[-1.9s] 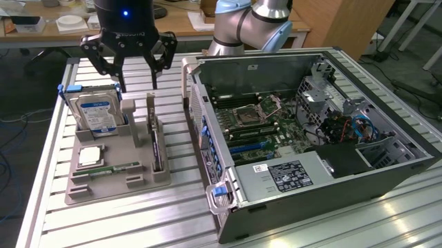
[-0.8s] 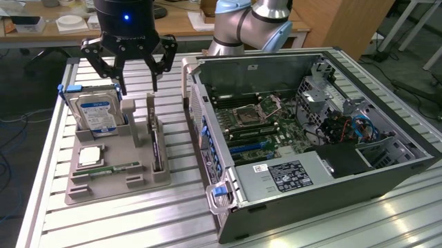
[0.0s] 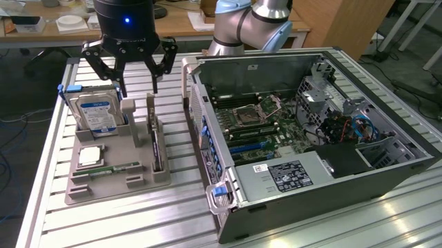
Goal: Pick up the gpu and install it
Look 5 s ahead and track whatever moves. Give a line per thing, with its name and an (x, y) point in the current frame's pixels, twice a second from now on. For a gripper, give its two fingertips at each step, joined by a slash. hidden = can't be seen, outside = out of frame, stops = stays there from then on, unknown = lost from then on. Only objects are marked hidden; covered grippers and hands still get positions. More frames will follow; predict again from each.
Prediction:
gripper: (154, 93)/(127, 97) (154, 95)/(127, 98) (154, 96)/(127, 99) (154, 97)/(127, 101) (154, 99)/(128, 102) (155, 100)/(128, 104) (155, 101)/(128, 105) (155, 103)/(128, 107) (155, 104)/(129, 108) stops

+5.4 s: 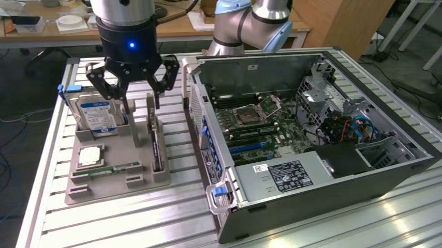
gripper: (156, 109)/(129, 113) (156, 110)/(130, 115) (156, 112)/(130, 117) (156, 113)/(130, 118) (157, 115)/(130, 120) (157, 117)/(131, 122) (157, 118)/(131, 124) (157, 120)/(131, 126) (157, 122)/(131, 127) (158, 126)/(132, 133) (158, 128)/(132, 134)

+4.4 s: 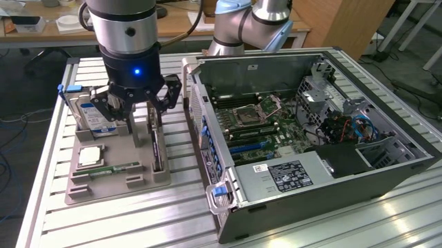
gripper: (158, 126)/(132, 132) (158, 128)/(132, 134) (158, 129)/(132, 135) (159, 130)/(133, 137) (159, 132)/(133, 138) (159, 133)/(133, 140) (159, 135)/(133, 142) (159, 136)/(134, 143) (159, 137)/(134, 145) stops

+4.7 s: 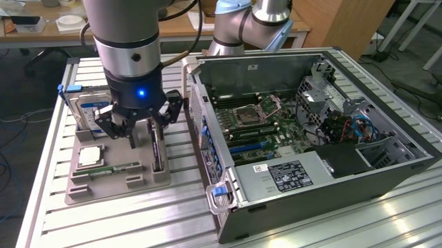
gripper: (160, 139)/(134, 147) (160, 141)/(135, 148) (160, 142)/(135, 150) (160, 143)/(135, 151) (160, 145)/(135, 153) (161, 147)/(136, 155) (161, 148)/(136, 157) (161, 150)/(137, 159) (163, 150)/(139, 158) stops

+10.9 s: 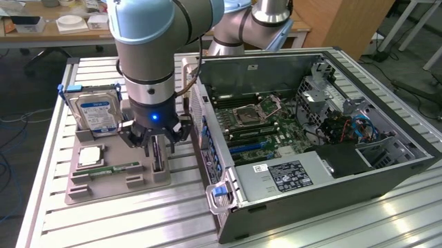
gripper: (171, 151)/(149, 154) (171, 149)/(148, 152) (168, 147)/(146, 150) (167, 144)/(145, 147) (164, 144)/(143, 147) (164, 145)/(143, 148) (166, 145)/(144, 148) stops

